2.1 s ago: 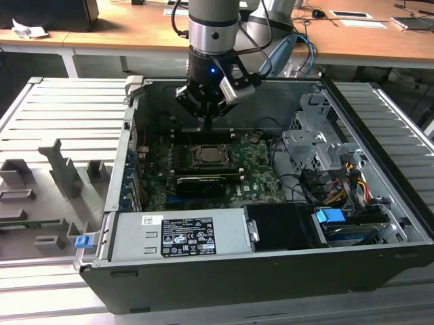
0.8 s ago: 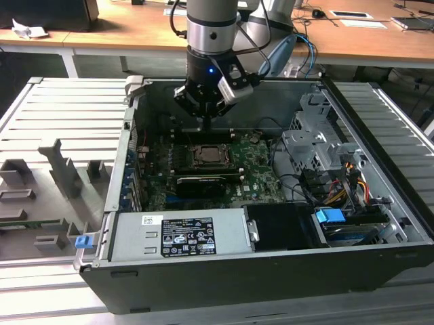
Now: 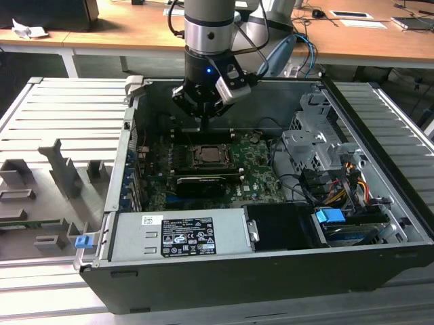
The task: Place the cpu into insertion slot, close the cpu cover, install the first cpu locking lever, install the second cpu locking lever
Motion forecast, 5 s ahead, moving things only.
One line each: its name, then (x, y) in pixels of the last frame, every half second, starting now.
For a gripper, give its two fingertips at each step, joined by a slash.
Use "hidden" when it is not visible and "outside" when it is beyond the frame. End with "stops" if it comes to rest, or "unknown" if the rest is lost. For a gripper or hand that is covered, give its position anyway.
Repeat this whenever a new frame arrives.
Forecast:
gripper: (204, 133)/(203, 133) (201, 133)/(201, 133) (200, 133)/(200, 133) (199, 133)/(199, 133) (198, 134)/(198, 134) (197, 134)/(197, 134) (195, 134)/(195, 134) (195, 134)/(194, 134) stops

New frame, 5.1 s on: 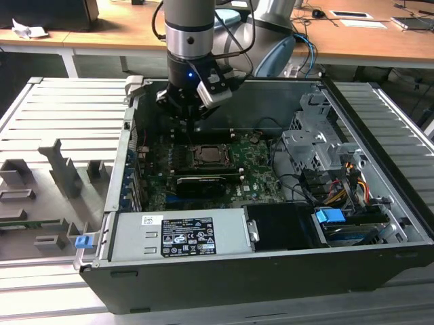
metal CPU locking lever: (189, 139) (189, 139) (189, 139) (189, 139) (189, 139) (190, 138) (194, 138) (205, 139) stops
gripper: (190, 136)/(190, 136) (183, 137)/(182, 137) (179, 138)/(179, 138) (179, 135)/(178, 135) (177, 133)/(177, 133) (179, 132)/(178, 132) (186, 132)/(186, 132) (197, 133)/(197, 133) (200, 135)/(200, 135) (202, 138)/(202, 138) (204, 139)/(204, 139)

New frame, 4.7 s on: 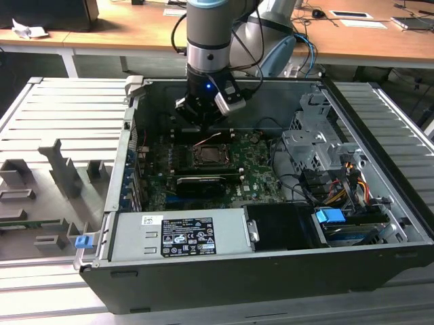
gripper: (203, 139)/(203, 139) (204, 138)/(204, 138) (207, 138)/(207, 138) (210, 139)/(209, 139) (212, 139)/(212, 139) (214, 140)/(213, 140) (215, 141)/(214, 141) stops

